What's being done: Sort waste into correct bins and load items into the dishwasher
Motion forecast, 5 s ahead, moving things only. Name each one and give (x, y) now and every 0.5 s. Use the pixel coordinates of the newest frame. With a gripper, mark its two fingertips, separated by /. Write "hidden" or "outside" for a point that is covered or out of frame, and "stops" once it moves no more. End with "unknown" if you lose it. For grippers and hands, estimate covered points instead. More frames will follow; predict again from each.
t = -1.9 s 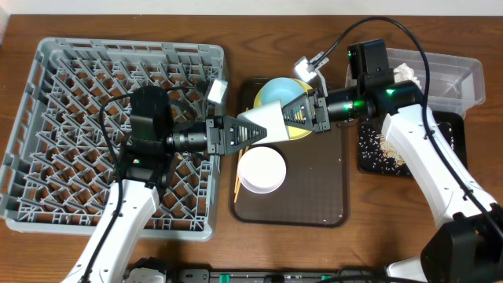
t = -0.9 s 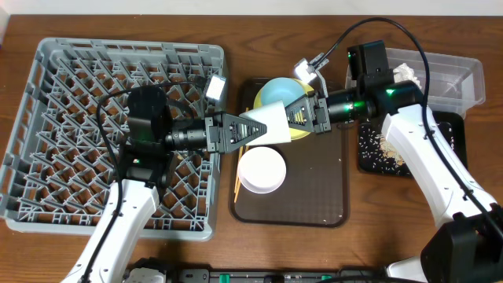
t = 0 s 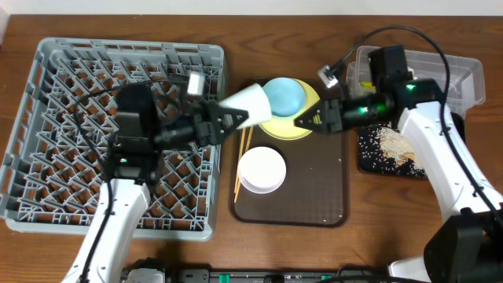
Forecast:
white cup: (247, 107) hidden hidden hidden hidden (145, 164) stops
white bowl: (262, 170) (262, 170) (262, 170) (262, 170) (262, 170) (262, 170) (262, 170) (262, 170) (262, 170) (260, 156) (215, 114)
robot's left gripper: (238, 110)/(248, 119) (181, 109)/(198, 107) (118, 128)/(145, 118) (120, 156)/(147, 145) (131, 162)/(156, 151) (127, 160)/(158, 147) (161, 130)/(198, 128) (261, 150)/(292, 168) (285, 181)/(295, 188) (290, 181)/(290, 182) (227, 95)/(228, 95)
robot's right gripper: (295, 123)/(303, 123) (312, 131)/(323, 130) (325, 142)/(340, 141) (334, 145)/(350, 143) (334, 145)/(350, 143) (332, 146)/(352, 143) (351, 140)/(380, 139) (366, 134)/(408, 135) stops

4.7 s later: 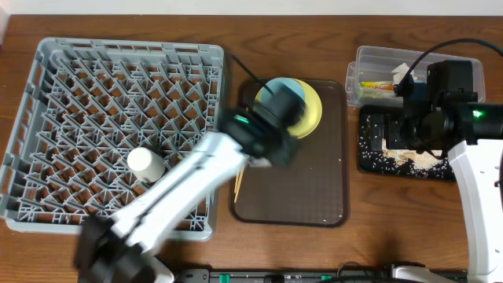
white bowl: (258, 145) (186, 93) (183, 86) (179, 95) (176, 107) stops
light blue bowl: (283, 97) (283, 97) (283, 97) (283, 97) (283, 97) (283, 97) (283, 97) hidden hidden hidden (219, 69)
robot's left gripper: (286, 144)/(286, 144) (200, 85)/(200, 85) (187, 78)/(187, 77) (168, 81)/(168, 80) (144, 100)/(150, 86) (130, 84)/(153, 76) (245, 75)/(275, 90) (283, 104)/(306, 121) (291, 117)/(293, 119) (295, 107)/(295, 107) (234, 70)/(235, 70)
robot's right gripper: (366, 135)/(408, 136) (366, 135)/(408, 136) (366, 135)/(408, 136) (366, 136)/(408, 137) (366, 137)/(408, 138) (366, 138)/(408, 138) (380, 141)/(425, 149) (382, 142)/(426, 150) stops

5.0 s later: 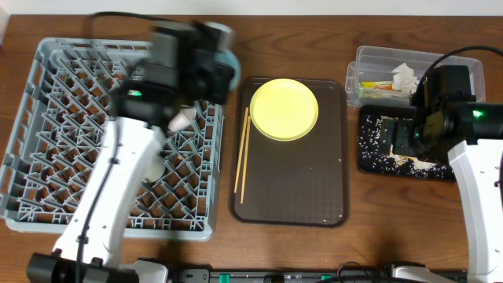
white bowl: (176, 107) (176, 107) (176, 107) (176, 107) (176, 107) (174, 110) (172, 112) (169, 113) stops
light blue bowl: (219, 69) (192, 50) (184, 47) (182, 49) (183, 53) (184, 59) (188, 61) (194, 58) (198, 56) stops
robot's left gripper: (234, 70)/(235, 70) (192, 52)/(193, 52) (187, 21)/(188, 21) (184, 35)/(184, 35) (178, 39)/(178, 38) (179, 43)/(179, 43) (176, 45)/(176, 38) (158, 47)/(158, 35) (163, 40)/(165, 32) (186, 41)/(209, 35) (216, 42)/(249, 54)

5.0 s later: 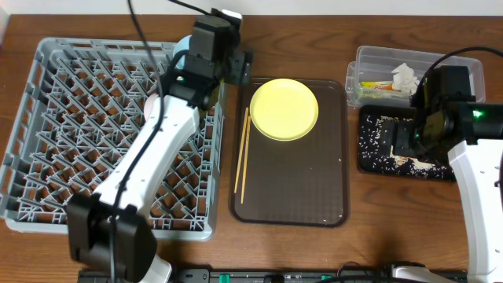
light blue bowl: (197, 56) (196, 55) (196, 55) (194, 54) (193, 50) (177, 48) (173, 53) (186, 72) (173, 70) (172, 85) (172, 85)
robot's left gripper: (216, 42)/(249, 54) (216, 59)/(237, 69) (211, 62)/(225, 68) (216, 66)/(219, 67) (219, 60)/(220, 61) (183, 38)/(184, 38) (170, 50)/(170, 50) (176, 63)/(176, 63) (157, 65)/(157, 65) (136, 71)/(135, 61) (109, 66)/(127, 52)

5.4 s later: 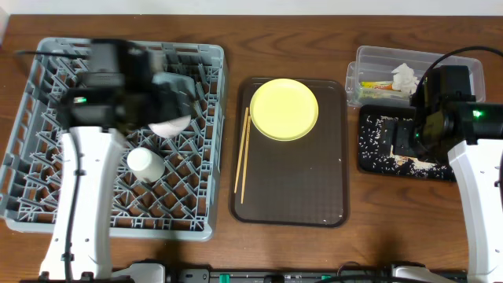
wooden chopstick: (245, 160) (245, 160) (245, 160) (245, 160) (245, 160) (253, 161) (253, 165) (235, 144) (213, 128) (211, 135) hidden
yellow plate: (284, 109) (284, 109) (284, 109) (284, 109) (284, 109) (284, 109) (297, 111) (304, 112) stops
robot's left gripper: (162, 105)/(200, 100) (225, 145)/(262, 150) (249, 160)/(280, 167) (252, 160)/(280, 166) (247, 161)/(274, 167) (256, 163)/(270, 166) (261, 166)/(262, 167) (247, 147)/(248, 148) (198, 130)/(199, 130) (201, 131)/(216, 134) (215, 117)/(233, 123)

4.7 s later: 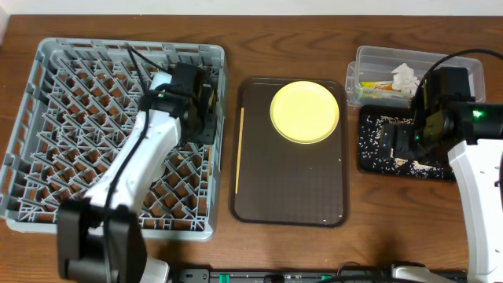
wooden chopstick: (240, 150) (240, 150) (241, 150) (243, 150) (244, 149) (233, 139) (202, 116) (204, 138) stops
robot's left gripper: (198, 127)/(216, 130) (236, 125)/(253, 130) (247, 146)/(263, 150) (245, 151)/(258, 152) (249, 151)/(250, 151) (246, 131)/(247, 131) (202, 115)/(204, 115) (197, 127)/(215, 129) (236, 92)/(255, 98) (286, 113)/(302, 122) (287, 128)/(302, 136)

